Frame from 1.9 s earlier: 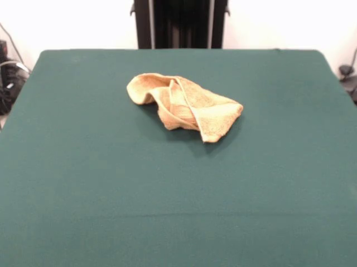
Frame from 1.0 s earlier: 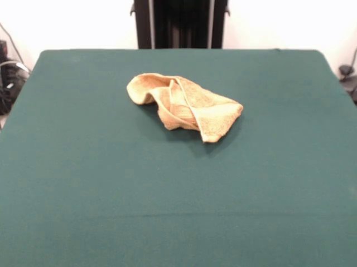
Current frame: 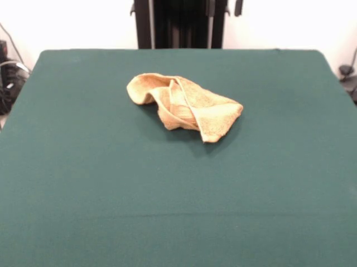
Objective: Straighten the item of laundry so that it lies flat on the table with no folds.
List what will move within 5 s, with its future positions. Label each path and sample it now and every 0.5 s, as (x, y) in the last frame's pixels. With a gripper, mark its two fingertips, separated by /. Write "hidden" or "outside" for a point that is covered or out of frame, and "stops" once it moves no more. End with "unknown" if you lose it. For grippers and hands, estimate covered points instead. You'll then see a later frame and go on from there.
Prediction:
red robot gripper: (210, 16)/(238, 16) (210, 21)/(237, 21) (208, 31)/(234, 30) (209, 37)/(234, 37) (211, 42)/(235, 42) (210, 46)/(234, 45) (201, 47)/(225, 46) (192, 47)/(216, 47) (181, 51)/(205, 51) (172, 55)/(196, 55) (170, 56)/(194, 56)

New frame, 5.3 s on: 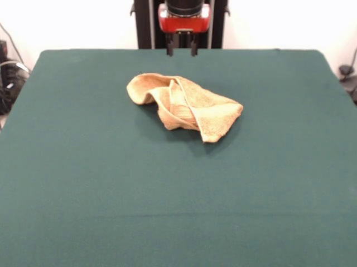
red robot gripper: (170, 56)/(194, 56) (160, 54)/(183, 55) (143, 53)/(166, 54) (137, 52)/(160, 52) (135, 51)/(158, 51) (138, 40)/(160, 41) (142, 29)/(164, 29) (142, 28)/(165, 28) (141, 45)/(164, 44) (140, 66)/(164, 65) (141, 78)/(166, 76)

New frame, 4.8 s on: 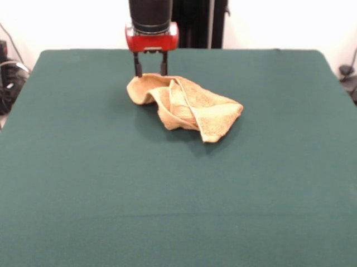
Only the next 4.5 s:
red robot gripper: (139, 77)/(164, 76) (144, 79)/(170, 77) (149, 81)/(173, 80) (150, 83)/(174, 81) (155, 86)/(178, 84) (156, 87)/(178, 85) (162, 88)/(173, 86) (165, 87)/(172, 85) (167, 85)/(175, 83) (167, 84)/(176, 82)

